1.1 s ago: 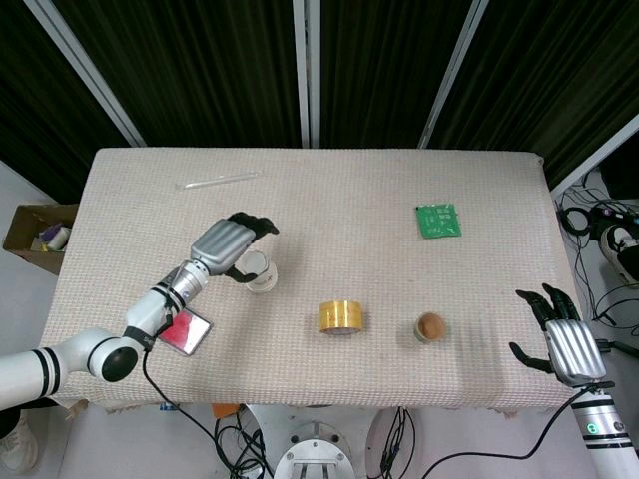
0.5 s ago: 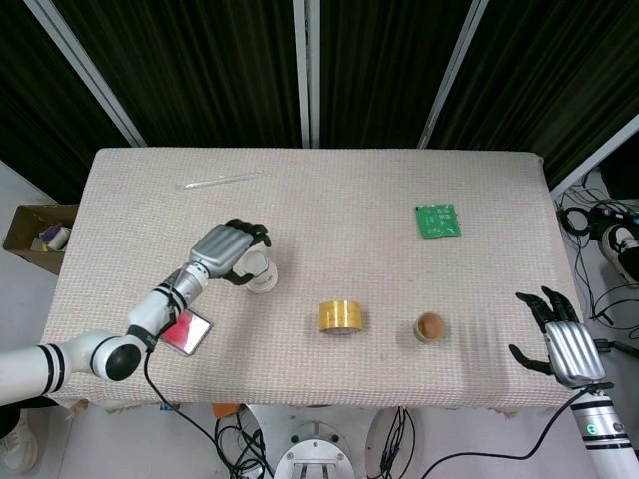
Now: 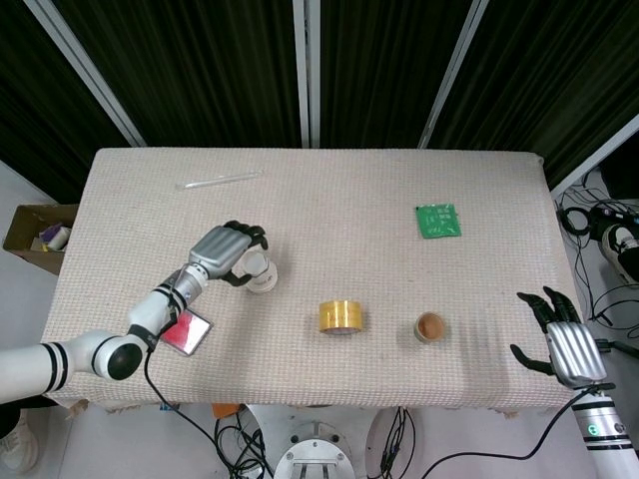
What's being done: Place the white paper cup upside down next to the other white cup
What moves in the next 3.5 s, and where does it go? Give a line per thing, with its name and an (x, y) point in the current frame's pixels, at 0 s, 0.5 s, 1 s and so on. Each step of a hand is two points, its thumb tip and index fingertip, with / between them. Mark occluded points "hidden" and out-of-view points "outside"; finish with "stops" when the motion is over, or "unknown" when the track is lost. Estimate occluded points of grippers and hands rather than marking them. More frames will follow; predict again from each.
white paper cup: (260, 270) (254, 264) (245, 241) (234, 241) (224, 263) (226, 271) stops
left robot hand: (251, 276)/(266, 249) (245, 271)/(259, 245) (234, 250)/(247, 221) (224, 250)/(236, 222) (215, 270)/(227, 245) (219, 279)/(232, 250) (197, 277)/(208, 233) (122, 253)/(115, 201)

